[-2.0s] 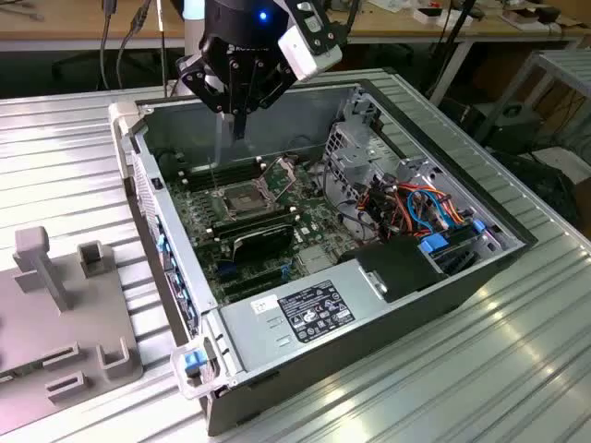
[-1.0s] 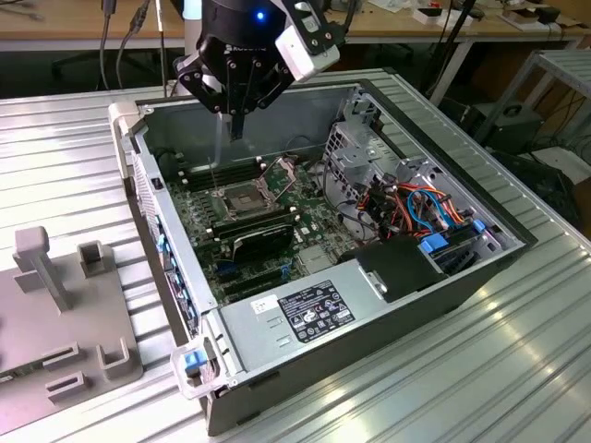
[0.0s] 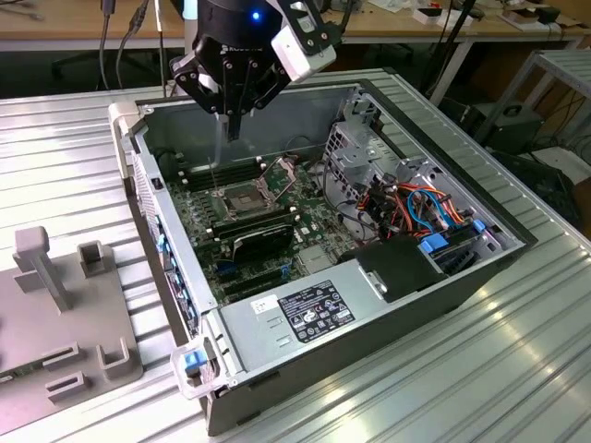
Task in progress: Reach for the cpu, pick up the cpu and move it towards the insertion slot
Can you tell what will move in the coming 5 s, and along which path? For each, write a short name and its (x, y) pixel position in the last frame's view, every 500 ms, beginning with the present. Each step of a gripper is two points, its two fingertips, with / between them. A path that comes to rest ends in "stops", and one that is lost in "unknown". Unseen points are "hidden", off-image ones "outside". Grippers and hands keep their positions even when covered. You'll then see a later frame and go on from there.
gripper: (232, 142)/(232, 142) (230, 143)/(229, 143) (229, 143)/(228, 143) (228, 143)/(227, 143) (226, 143)/(225, 143) (224, 144)/(223, 144) (222, 144)/(221, 144) (219, 145)/(218, 145) (216, 145)/(215, 145) (213, 146)/(212, 146) (210, 146)/(210, 146)

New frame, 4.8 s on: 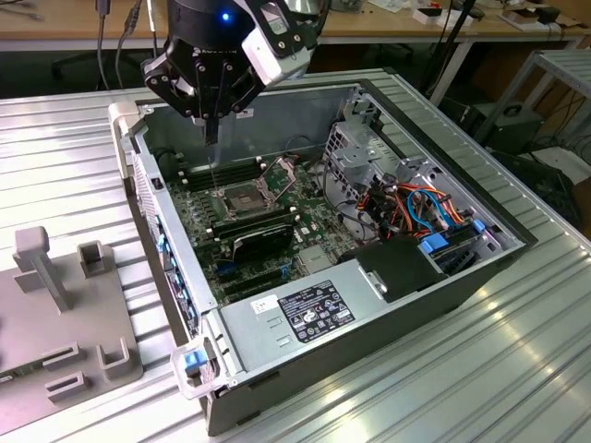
gripper: (211, 146)/(211, 146) (209, 147)/(208, 147) (205, 147)/(204, 147) (202, 148)/(201, 148) (197, 149)/(197, 149) (190, 150)/(190, 150) (186, 151)/(185, 151) (183, 151)/(183, 151) (179, 152)/(179, 152) (175, 153)/(174, 153) (169, 153)/(168, 154)

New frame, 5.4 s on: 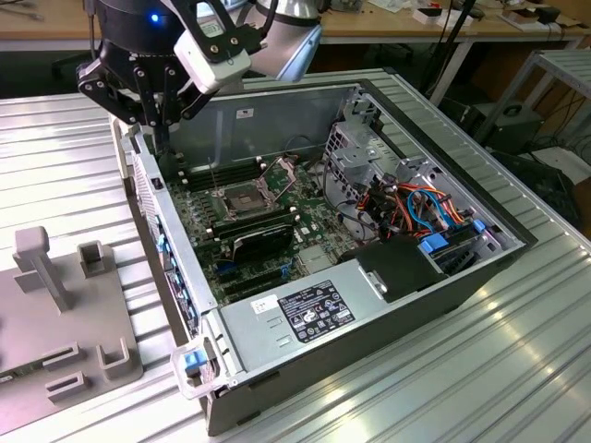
gripper: (165, 154)/(164, 154) (160, 155)/(160, 155) (155, 156)/(154, 156) (147, 157)/(146, 157) (140, 158)/(140, 158) (132, 160)/(132, 160) (125, 161)/(124, 161) (119, 162)/(118, 162) (111, 163)/(111, 163) (105, 164)/(104, 164) (97, 165)/(96, 165)

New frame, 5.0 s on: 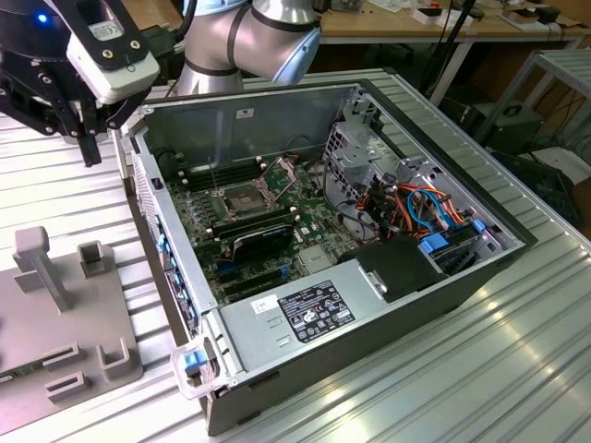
gripper: (97, 165)/(96, 165) (89, 167)/(88, 167) (80, 168)/(79, 168) (72, 169)/(71, 169) (60, 171)/(59, 171) (58, 172)/(57, 172) (57, 172)/(56, 172) (49, 173)/(48, 173) (38, 175)/(37, 175) (27, 177)/(26, 177) (12, 179)/(11, 179)

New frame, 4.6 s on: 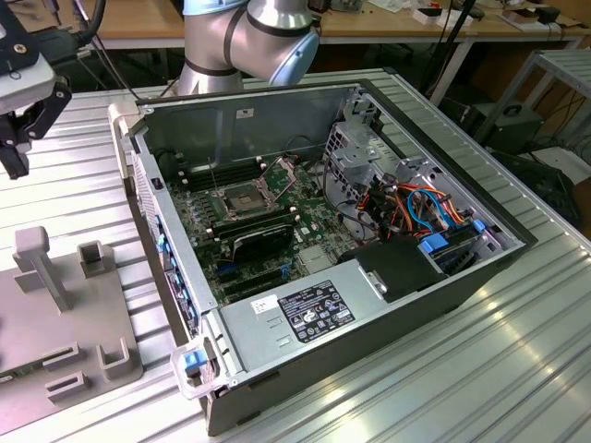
gripper: (25, 177)/(24, 177) (8, 180)/(8, 180) outside outside outside outside outside outside outside outside outside

